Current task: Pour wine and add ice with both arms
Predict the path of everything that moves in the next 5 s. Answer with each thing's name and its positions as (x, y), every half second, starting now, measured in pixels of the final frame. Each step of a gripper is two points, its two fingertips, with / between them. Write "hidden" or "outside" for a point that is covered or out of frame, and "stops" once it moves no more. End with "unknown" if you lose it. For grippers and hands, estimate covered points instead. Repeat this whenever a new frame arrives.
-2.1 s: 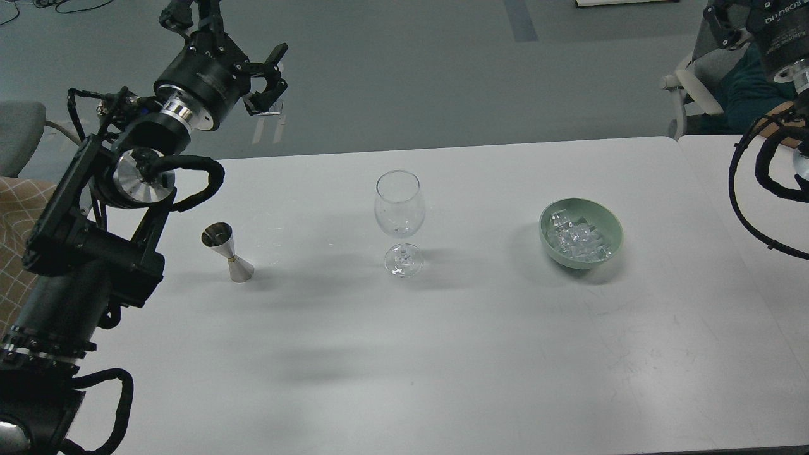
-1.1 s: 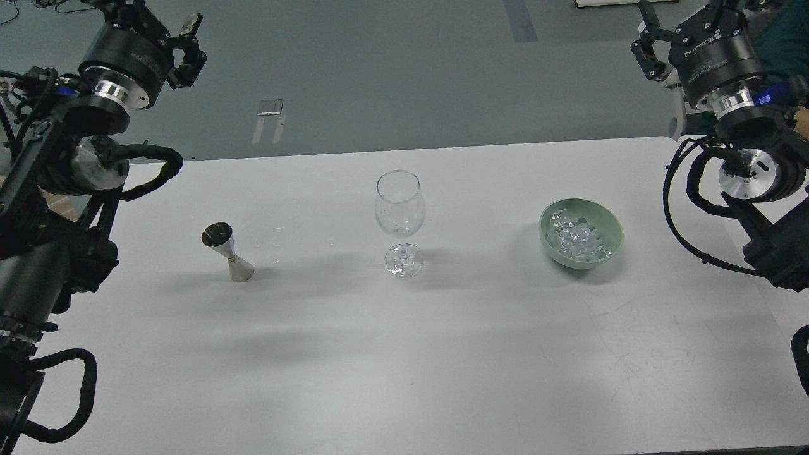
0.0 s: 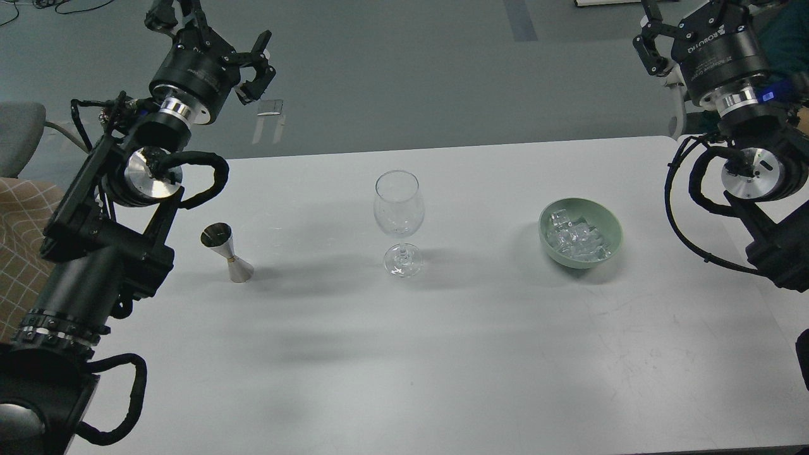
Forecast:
robot's left gripper: outside/(263, 30) outside/(277, 45) outside/(256, 39) (156, 2)/(219, 57) (112, 153)/(180, 189) (158, 234)/(218, 258) (188, 263)/(241, 284) (175, 249)/(229, 265) (188, 238)/(241, 255) (184, 238)/(237, 255) (190, 232)/(232, 246)
robot's right gripper: outside outside outside outside outside/(658, 3) outside/(658, 7) outside/(664, 15) outside/(668, 24) stops

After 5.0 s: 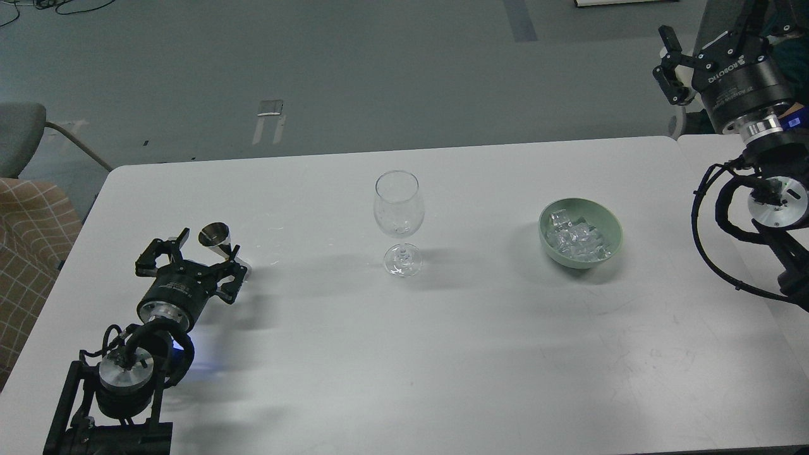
steel jigger: (224, 250) (217, 248) (216, 247) (215, 246) (214, 245) (218, 232) (237, 204) (257, 177) (297, 169) (331, 162) (344, 162)
robot's left gripper: (191, 232)/(232, 246) (199, 235)/(229, 245) (204, 237)/(229, 246) (206, 233)/(230, 241) (208, 234)/(228, 241) (214, 232)/(223, 235) (212, 213)/(215, 214) (257, 176)/(259, 177) (312, 170)/(315, 172) (336, 158)/(339, 161) (346, 162)/(348, 164)
robot's right gripper: outside/(670, 27) outside/(670, 30) outside/(670, 40) outside/(674, 41) outside/(675, 42) outside/(677, 42) outside/(677, 43) outside/(681, 46) outside/(678, 52) outside/(682, 52) outside/(685, 52)

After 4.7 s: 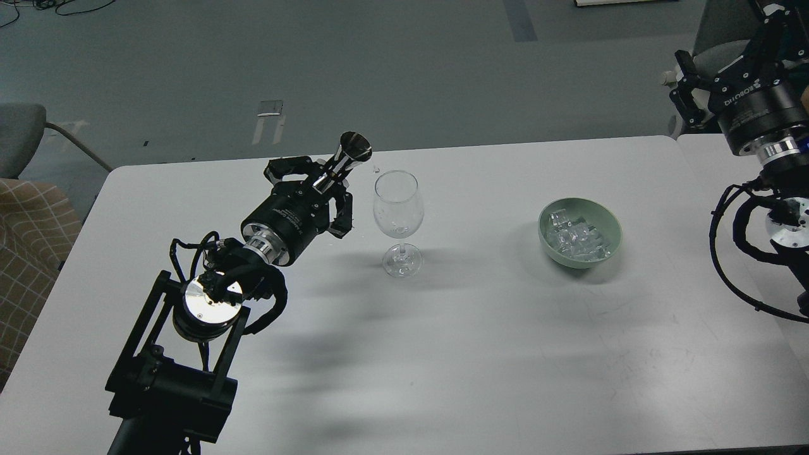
steel jigger: (340, 162) (347, 163) (351, 164) (354, 165) (355, 163) (355, 157) (358, 153) (355, 153) (354, 151) (349, 151) (343, 153)
robot's left gripper: (341, 161)/(343, 163) (347, 162)/(349, 164) (351, 163)/(353, 166) (349, 161)/(352, 164) (351, 157)/(353, 161) (352, 151)/(354, 154) (354, 145)/(356, 149) (348, 146)/(350, 149) (345, 144)/(347, 147) (340, 141)/(342, 145) (331, 143)/(333, 147)

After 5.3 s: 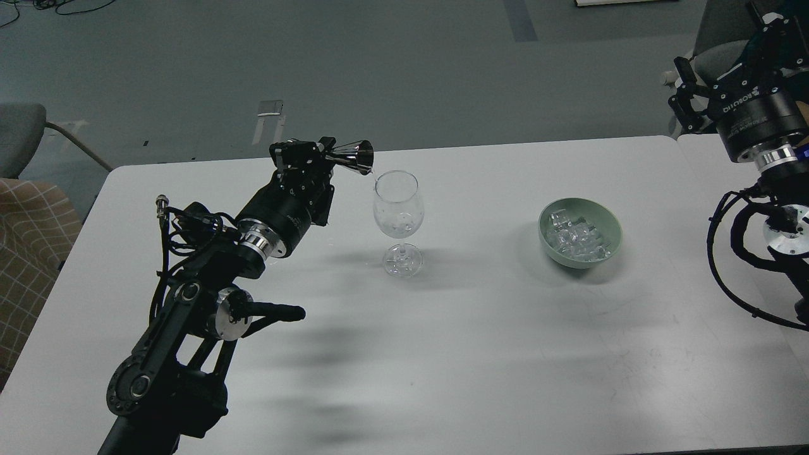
steel jigger: (343, 155) (362, 161) (357, 160) (326, 161) (257, 183) (229, 230) (229, 251) stops
robot's left gripper: (333, 144)/(334, 147) (351, 146)/(351, 149) (347, 144)/(347, 148) (315, 136)/(317, 140) (234, 190)/(242, 194) (225, 235)/(241, 241) (222, 241)/(243, 248) (218, 242)/(245, 252) (211, 239)/(252, 254) (199, 252)/(252, 271) (154, 291)/(211, 306)

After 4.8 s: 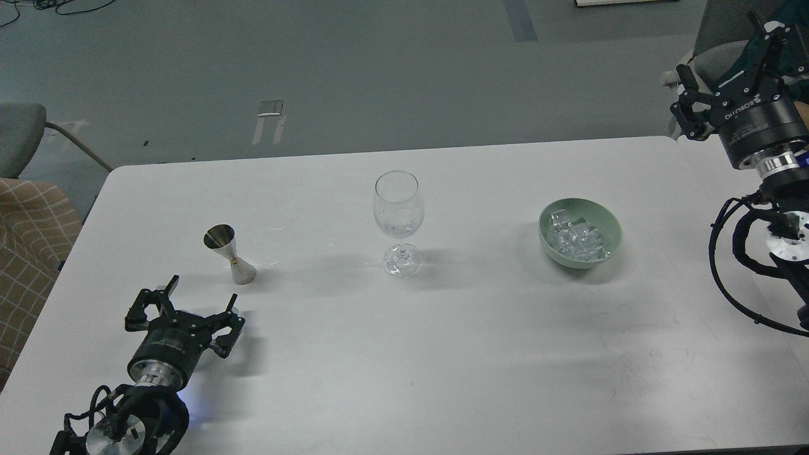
clear ice cube: (573, 230) (573, 230) (573, 230) (573, 230) (573, 230) (573, 230) (573, 230) (573, 230) (585, 213) (572, 166) (455, 141)
robot's left gripper: (176, 280)/(231, 296) (34, 265)/(108, 276) outside/(77, 156) (47, 5)/(119, 63) outside/(116, 43) outside/(127, 47) stops
robot's right gripper: (754, 16)/(686, 66) (741, 15)/(701, 72) (627, 148)/(654, 156) (590, 227)/(627, 213) (569, 238)/(604, 221) (564, 244)/(587, 231) (565, 246)/(587, 234) (567, 241)/(579, 235) (577, 230)/(577, 230) (563, 165)/(564, 164) (449, 148)/(449, 147)

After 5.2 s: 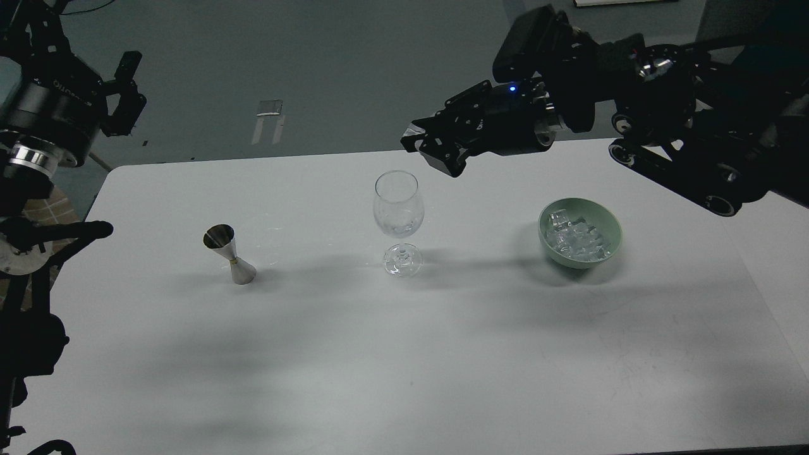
clear ice cube: (413, 131) (377, 130) (387, 137) (400, 156) (401, 170) (398, 188) (400, 222) stops
robot's left gripper: outside/(128, 48) outside/(128, 49) outside/(130, 52) outside/(130, 52) outside/(130, 52) outside/(129, 52) outside/(127, 49) outside/(123, 14) outside/(131, 5) outside outside/(120, 2)
robot's right gripper: (414, 144)/(415, 144) (369, 140)/(370, 139) (398, 147)/(398, 146) (398, 170)/(399, 168) (402, 185)/(403, 181) (396, 194)/(406, 172) (378, 165)/(407, 122) outside outside outside outside

